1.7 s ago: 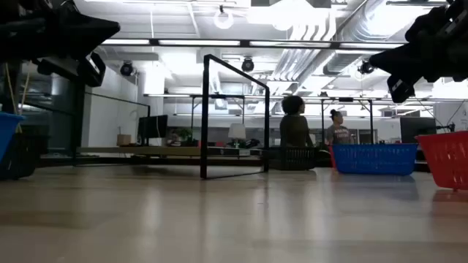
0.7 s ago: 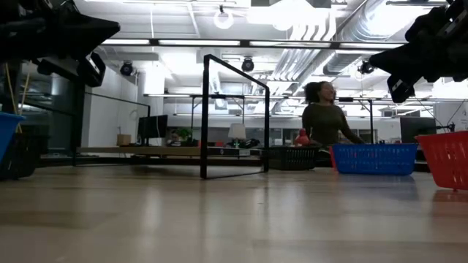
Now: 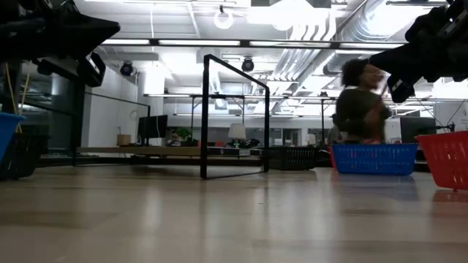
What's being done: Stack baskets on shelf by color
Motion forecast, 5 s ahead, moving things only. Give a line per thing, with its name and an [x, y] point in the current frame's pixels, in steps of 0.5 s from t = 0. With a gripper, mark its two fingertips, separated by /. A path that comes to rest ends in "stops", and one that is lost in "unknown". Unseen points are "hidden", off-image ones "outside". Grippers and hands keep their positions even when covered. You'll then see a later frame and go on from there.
black plastic basket: [15, 156] [15, 156] [15, 156] [15, 156] [15, 156] [15, 156] [15, 156] [15, 156] [15, 156] [23, 146] [41, 123]
robot's left gripper: [120, 27]/[120, 27] [120, 27]/[120, 27] [120, 27]/[120, 27] [120, 27]/[120, 27] [123, 27]/[123, 27] outside [113, 15]/outside [11, 68]/[20, 44] outside/[27, 134] [13, 165]/[29, 166] [80, 96]/[80, 96]

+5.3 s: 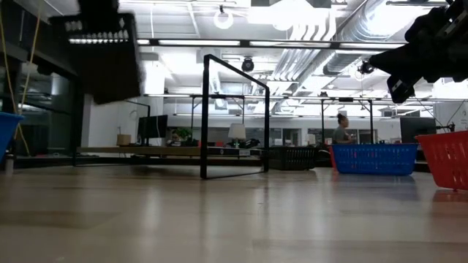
black plastic basket: [99, 57] [146, 85] [129, 119] [136, 131] [136, 131] [130, 134] stops
robot's left gripper: [119, 30]/[119, 30] [122, 90]/[122, 90] [101, 118]/[101, 118] [109, 132]/[109, 132] [109, 132]/[109, 132] [113, 131]/[107, 132] [126, 119]/[116, 122] [135, 93]/[126, 94] [168, 93]/[167, 93] [153, 129]/[153, 129] [135, 128]/[135, 128]

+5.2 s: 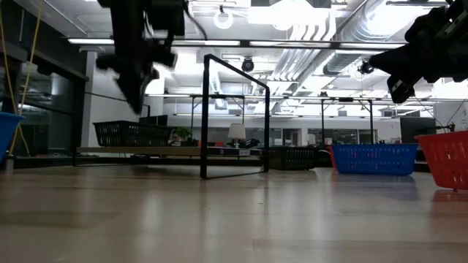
black plastic basket: [290, 158] [290, 158] [290, 158] [290, 158] [290, 158] [290, 158] [287, 126] [278, 67] [261, 11] [241, 22] [231, 8]
robot's left gripper: [142, 110]/[142, 110] outside outside outside outside outside outside outside outside outside [201, 9]/[212, 0]
robot's right gripper: [371, 62]/[371, 62] [366, 54]/[366, 54] [372, 11]/[372, 11] [323, 75]/[333, 83] [297, 127]/[309, 131] [297, 152]/[310, 154] [304, 151]/[305, 151] [296, 47]/[296, 47] [278, 3]/[278, 3] [261, 13]/[261, 13] [252, 0]/[252, 0]

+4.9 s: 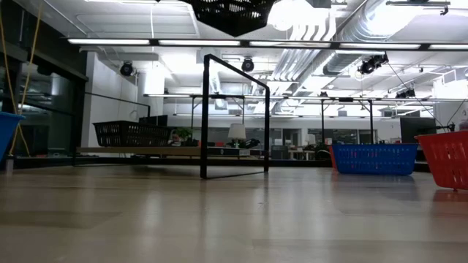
black plastic basket: [232, 9] [227, 6] [217, 7] [200, 14] [167, 27] [138, 56] [131, 86] [132, 101] [136, 103] [136, 103] [134, 120]
robot's left gripper: [202, 8]/outside [204, 6]/[207, 4] [200, 10]/[200, 10] [193, 7]/[193, 7] [176, 21]/[176, 21] [156, 51]/[156, 51] [158, 81]/[158, 81] [160, 96]/[160, 96] [163, 98]/[163, 98] stops
robot's right gripper: [252, 2]/[252, 2] outside outside outside outside stops

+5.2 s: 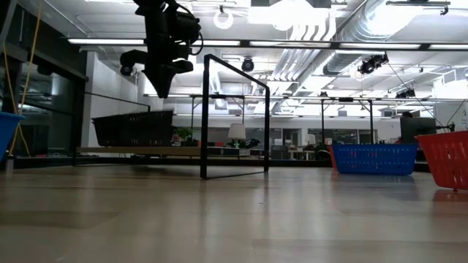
red plastic basket: [458, 160] [458, 160] [458, 160] [458, 160] [458, 160] [458, 160] [458, 160] [458, 160] [458, 160] [448, 160] [426, 160]
robot's left gripper: [164, 98]/[161, 98] [169, 95]/[162, 95] [196, 45]/[197, 43] outside outside outside outside outside outside stops

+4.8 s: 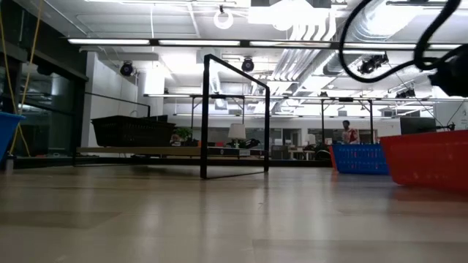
black plastic basket: hidden [467, 155] [467, 155] [467, 155] [467, 155] [463, 136] [391, 1] [279, 8] [237, 18] [224, 11] [219, 9]
red plastic basket: [439, 160] [406, 160] stops
robot's left gripper: outside outside outside outside outside outside outside outside outside [197, 4]/[208, 2] [200, 4]/[201, 3]
robot's right gripper: outside outside outside outside outside outside outside outside [253, 12]/[253, 12] [240, 2]/[240, 2] outside

